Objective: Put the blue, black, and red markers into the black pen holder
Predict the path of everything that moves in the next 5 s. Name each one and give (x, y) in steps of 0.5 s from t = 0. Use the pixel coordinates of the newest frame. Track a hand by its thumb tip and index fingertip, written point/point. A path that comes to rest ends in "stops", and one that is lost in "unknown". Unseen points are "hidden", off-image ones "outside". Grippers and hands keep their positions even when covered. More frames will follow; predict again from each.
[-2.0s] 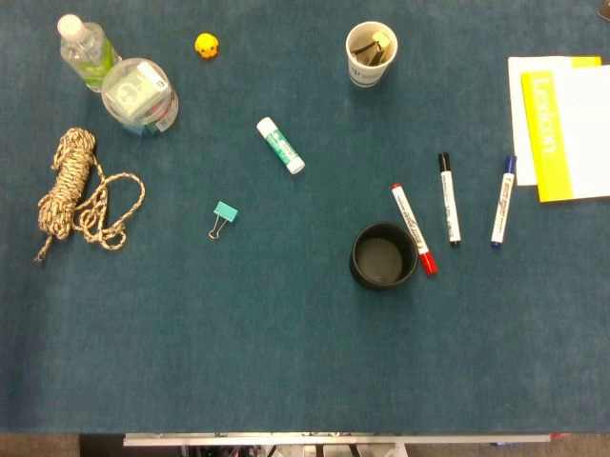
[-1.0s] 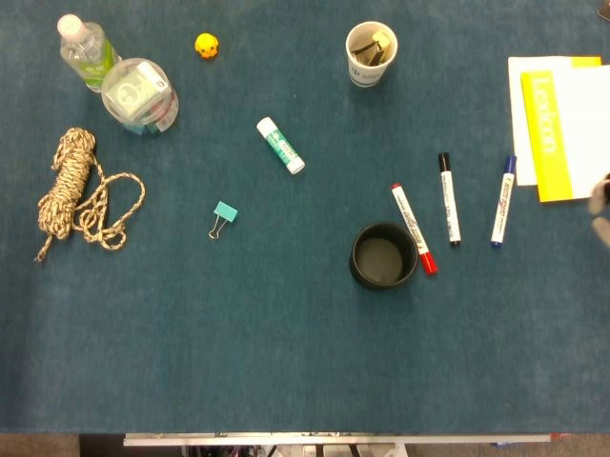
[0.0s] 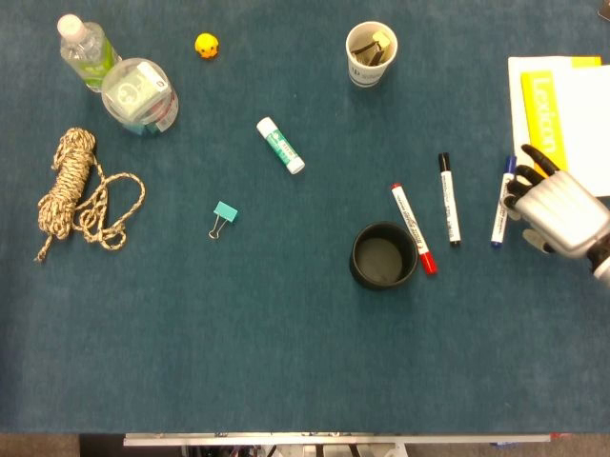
blue-capped white marker: (503, 202) (503, 202) (500, 201) (500, 201) (505, 202) (507, 201) (464, 197) (393, 215) (390, 258) (381, 254) (379, 265)
five-fingered robot hand: (525, 233)/(516, 217) (506, 230)/(486, 210) (497, 232)/(480, 216) (495, 234)/(482, 221) (497, 233)/(488, 222) (491, 226)/(486, 217) (450, 212)/(445, 202) (394, 225)/(386, 207) (393, 268)/(385, 251) (396, 273)/(368, 229) (447, 230)/(432, 208)

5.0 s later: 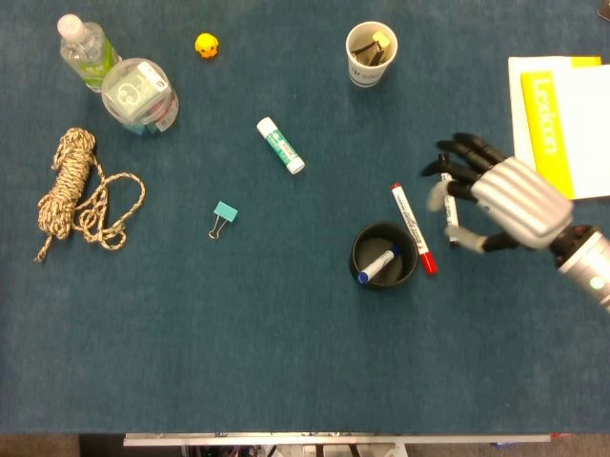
black-capped white marker: (449, 199) (449, 199) (449, 199) (449, 199) (458, 198) (475, 196) (473, 188) (406, 218) (373, 250) (372, 255) (373, 258)
five-fingered robot hand: (447, 230)/(432, 208) (477, 248)/(457, 231) (470, 242)/(447, 228) (461, 236)/(442, 223) (459, 233)/(444, 223) (460, 225)/(451, 216) (457, 205)/(454, 193) (403, 228)/(400, 214) (371, 264)/(368, 248) (386, 270)/(365, 230) (422, 237)/(394, 170)

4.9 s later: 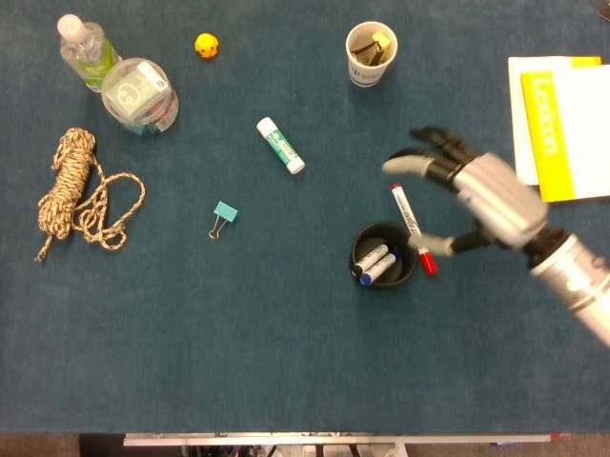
red-capped white marker: (414, 228) (414, 228) (414, 228) (415, 230) (421, 235) (428, 237) (427, 237) (425, 236) (431, 225) (433, 201) (407, 184)
five-fingered robot hand: (411, 241)/(384, 169) (468, 224)/(435, 175) (437, 227)/(403, 190) (427, 216)/(400, 190) (429, 211)/(408, 193) (438, 215)/(420, 198) (435, 213)/(422, 201) (437, 212)/(427, 202) (447, 199)/(437, 190) (446, 174)/(432, 165) (418, 166)/(402, 158)

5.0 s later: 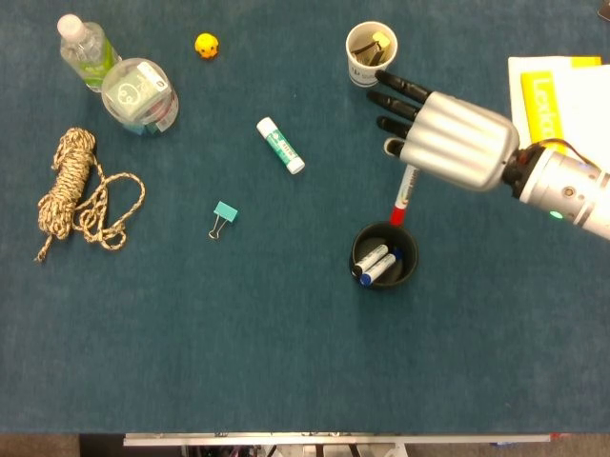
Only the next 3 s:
red-capped white marker: (407, 184) (388, 198) (375, 228) (371, 242) stops
five-fingered robot hand: (418, 166)/(402, 158) (396, 180)/(380, 172) (381, 215)/(362, 210) (373, 225)/(312, 210) (429, 179)/(384, 154) (545, 152)/(522, 122) outside

